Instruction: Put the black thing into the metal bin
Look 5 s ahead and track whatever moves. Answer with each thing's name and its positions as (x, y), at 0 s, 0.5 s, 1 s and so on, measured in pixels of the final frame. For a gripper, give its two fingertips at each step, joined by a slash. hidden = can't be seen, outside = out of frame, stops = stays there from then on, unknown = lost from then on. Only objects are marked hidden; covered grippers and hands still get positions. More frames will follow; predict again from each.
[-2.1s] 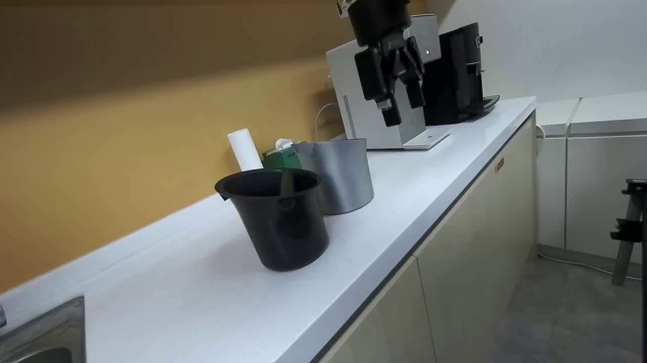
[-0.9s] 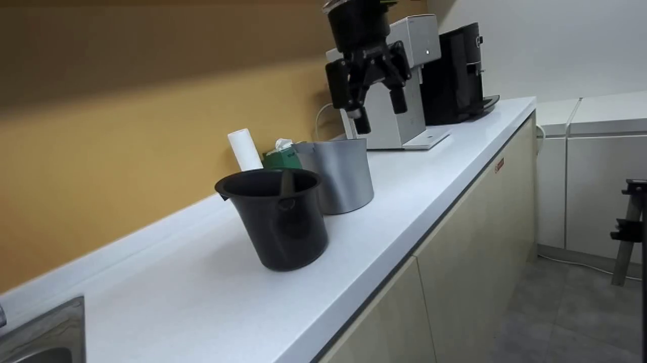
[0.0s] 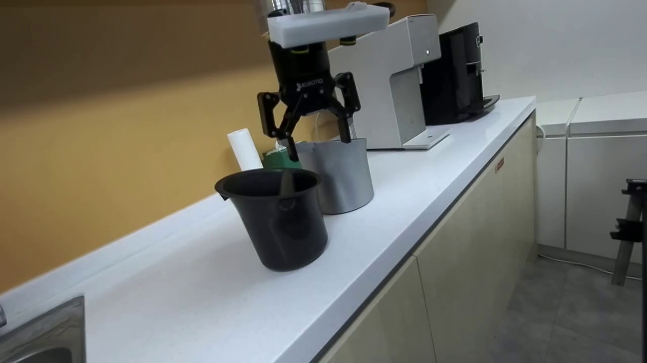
black plastic bucket: (276, 218) (276, 218) (276, 218) (276, 218) (276, 218) (277, 218) (278, 219) (277, 203) (269, 155) (262, 107) (263, 77)
gripper: (343, 143)/(296, 160) (315, 158)/(265, 169) (299, 171)/(252, 182) (298, 180)/(253, 191) (304, 187)/(260, 198) (301, 195)/(269, 202) (296, 201)/(287, 204) (300, 195)/(296, 197) (285, 153)/(281, 155) (275, 93)/(271, 95) (272, 87)/(270, 88)

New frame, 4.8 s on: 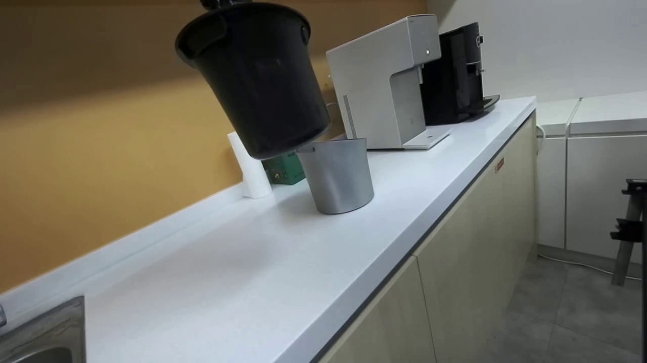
black plastic bucket: (258, 79) (271, 74) (285, 68) (297, 64) (301, 75) (304, 86) (308, 97) (312, 107) (318, 115) (324, 121) (328, 133)
gripper: (275, 89)/(272, 90) (273, 83)/(270, 84) (286, 79)/(284, 80) (307, 64)/(305, 65) (318, 71)/(316, 71) (314, 86)/(312, 87) (317, 91)/(315, 92) (322, 100)/(320, 102) (326, 107)/(324, 108) (333, 113)/(330, 114) (336, 119)/(333, 120)

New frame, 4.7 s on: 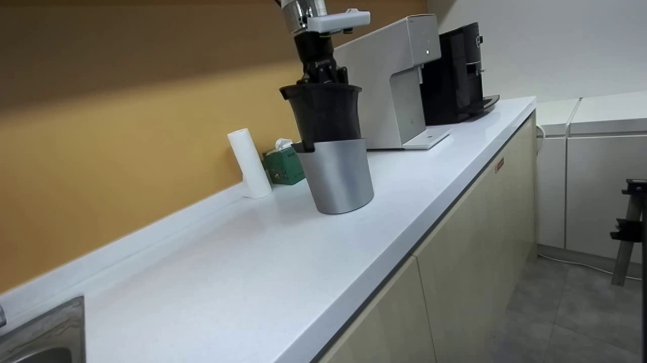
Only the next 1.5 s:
black plastic bucket: (327, 123) (329, 137) (331, 152) (333, 165)
gripper: (334, 114)/(332, 115) (336, 122)/(334, 124) (335, 132)/(333, 133) (338, 136)/(328, 141)

